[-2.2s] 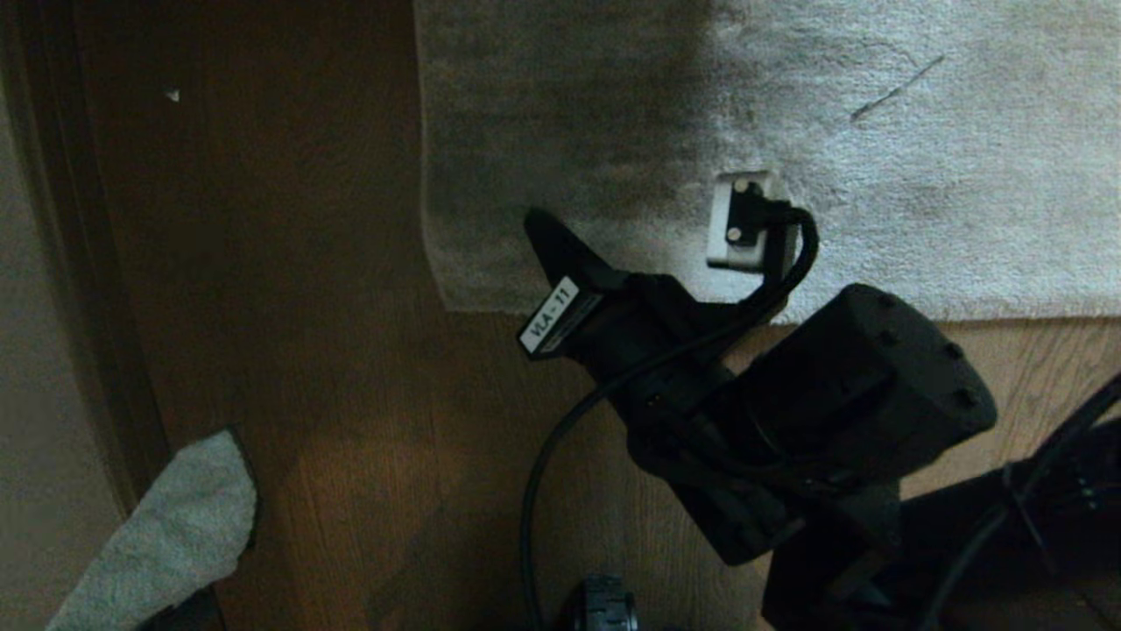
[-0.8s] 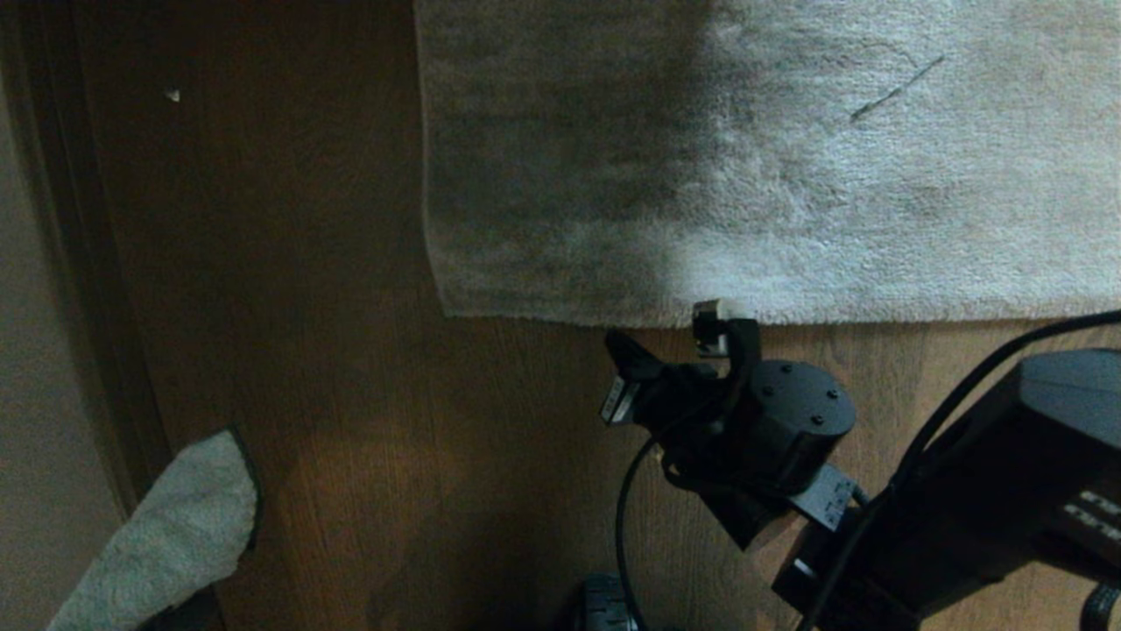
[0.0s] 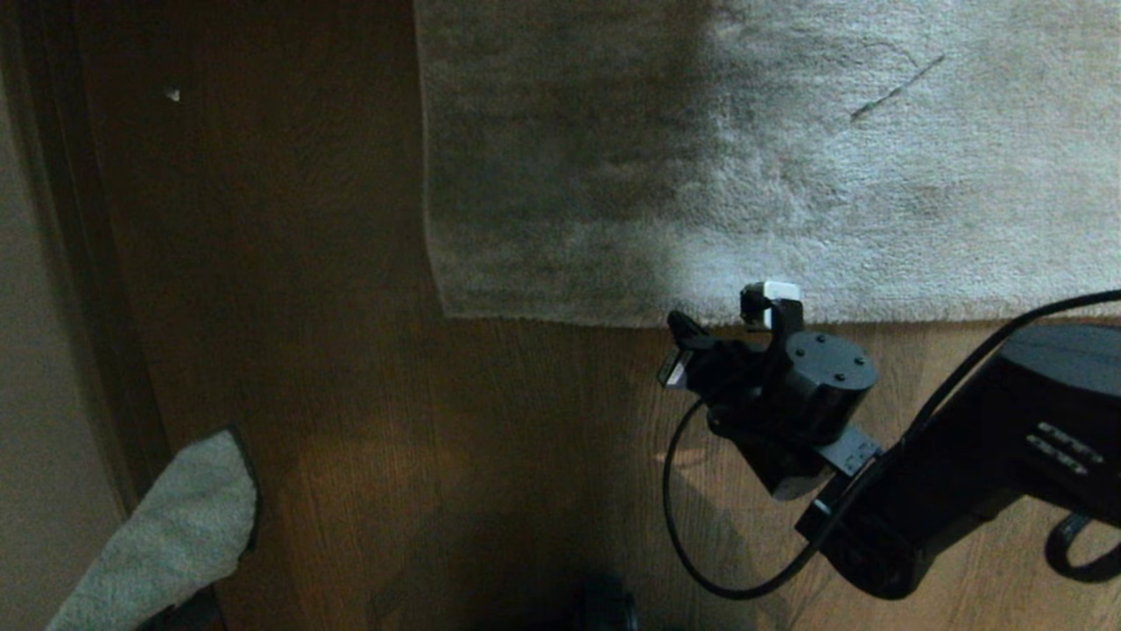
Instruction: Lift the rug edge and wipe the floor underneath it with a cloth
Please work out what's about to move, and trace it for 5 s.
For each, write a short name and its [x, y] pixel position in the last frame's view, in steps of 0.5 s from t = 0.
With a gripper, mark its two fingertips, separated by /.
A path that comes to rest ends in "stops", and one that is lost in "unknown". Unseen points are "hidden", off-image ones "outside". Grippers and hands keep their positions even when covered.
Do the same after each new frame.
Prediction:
robot's right gripper: [650, 316]/[651, 316] [664, 281]/[666, 282] [655, 293]/[657, 293] [650, 294]/[651, 294] [650, 292]/[652, 292] [640, 251]/[642, 252] [627, 249]/[628, 249] [612, 259]/[613, 259] [621, 240]/[623, 240] [682, 245]/[684, 246] [828, 272]/[830, 273]

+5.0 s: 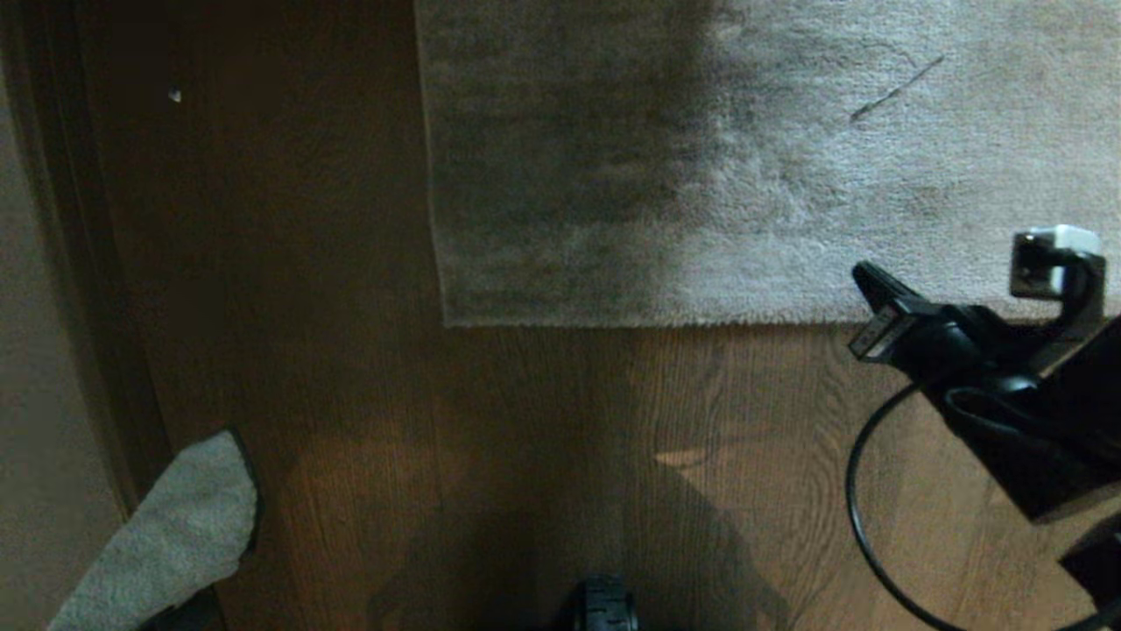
robot's right gripper: [828, 272]/[830, 273] [986, 307]/[989, 307] [1022, 342]/[1024, 342] [1027, 341]/[1030, 341] [1022, 367]/[1024, 367] [1066, 487]/[1068, 486] outside outside outside outside outside

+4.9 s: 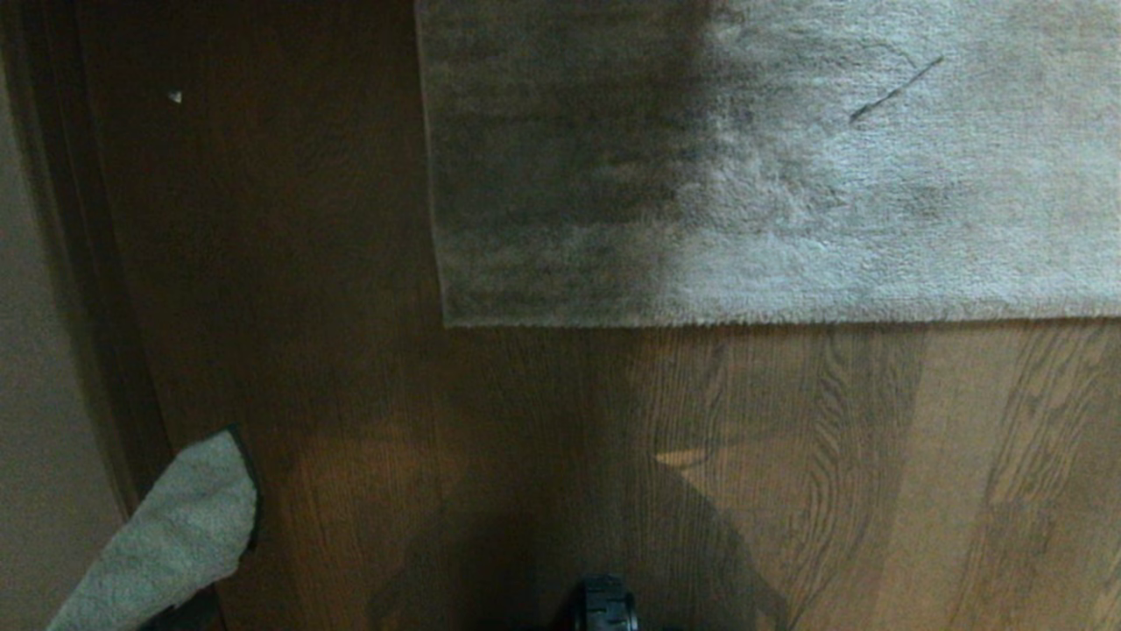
grey and dark green cloth: [154, 547] [154, 547] [154, 547] [154, 547] [154, 547] [154, 547] [150, 550] [146, 547] [159, 536] [184, 535] [236, 464]
robot's left gripper: outside outside outside outside outside outside outside outside outside [103, 619]/[113, 619] [184, 503]/[192, 503]

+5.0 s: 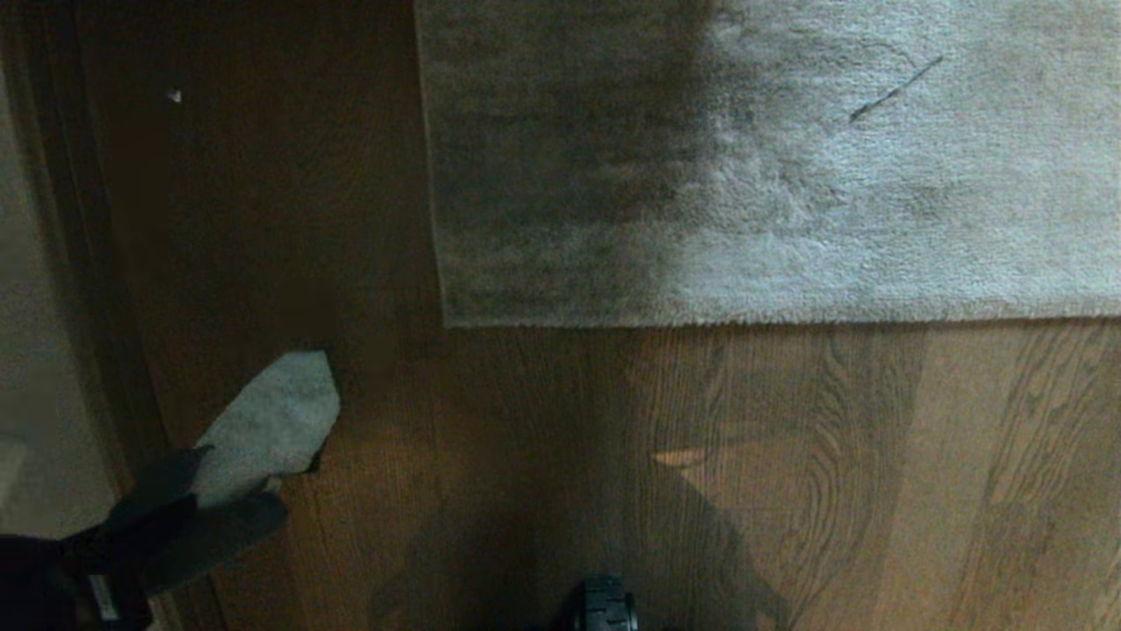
grey and dark green cloth: [236, 464] [294, 402] [320, 364] [333, 340] [329, 336] [325, 333] [321, 331] [317, 328] [309, 323] [285, 314] [311, 280]
robot's left gripper: [184, 503]/[192, 503] [258, 429]/[265, 428] [291, 382]/[297, 382] [316, 336]/[321, 336] [308, 326]/[314, 326] [305, 322]/[311, 322] [293, 319]/[302, 318] [271, 323]/[327, 321] [255, 320]/[331, 316] [209, 310]/[300, 305] [177, 301]/[279, 294]

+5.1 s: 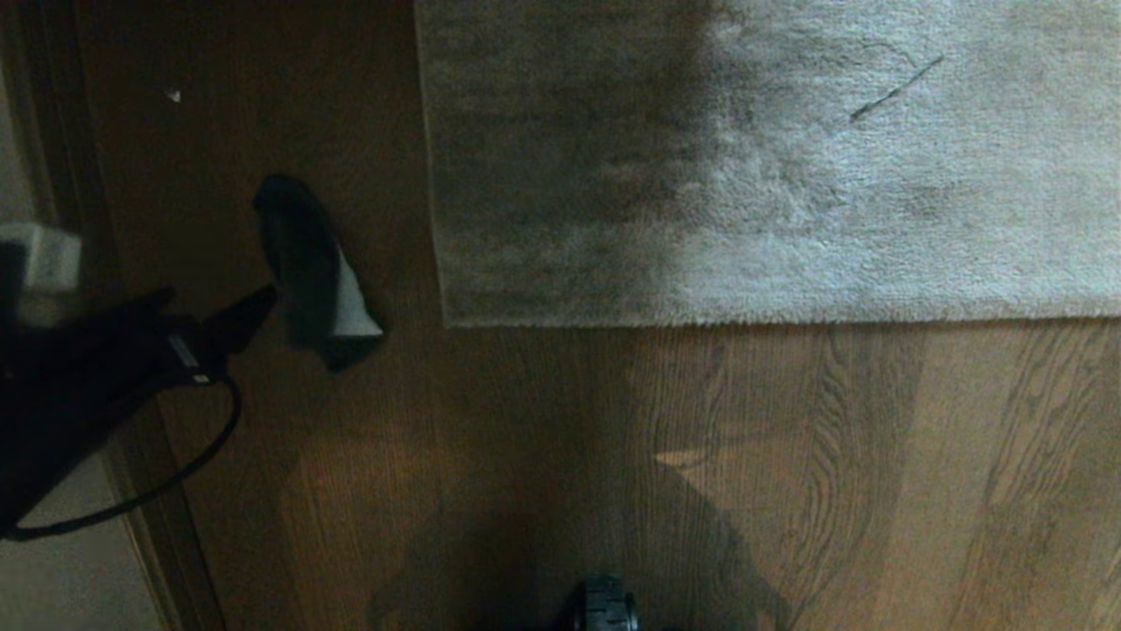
robot's left gripper: [173, 301]/[275, 295] [131, 350]/[246, 342] [95, 354]/[220, 342] [118, 392]/[182, 386] [145, 411]/[148, 411] [160, 464]/[163, 464] [155, 535]/[158, 535] [128, 594]/[131, 594] outside outside outside

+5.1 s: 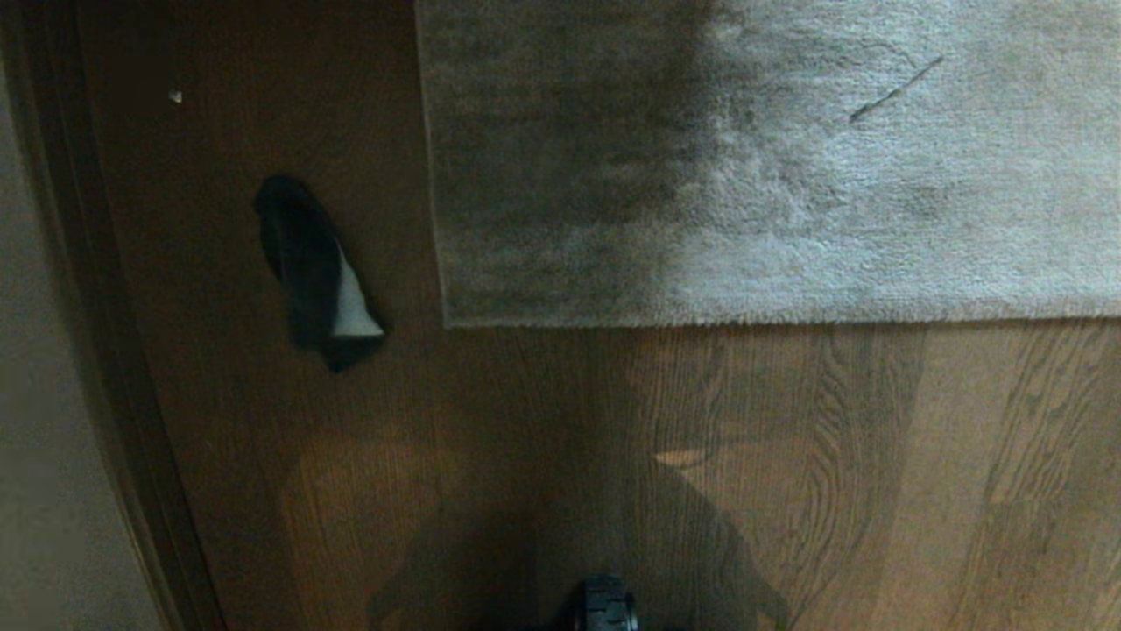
grey and dark green cloth: [315, 275] [321, 280] [326, 284] [338, 295] [363, 319] [382, 342] [395, 364] [408, 386] [417, 409] [424, 434] [430, 457]
light grey rug: [774, 161] [775, 163] [777, 164] [781, 168] [790, 179] [800, 194] [805, 207] [810, 220] [815, 235] [818, 255] [820, 281]

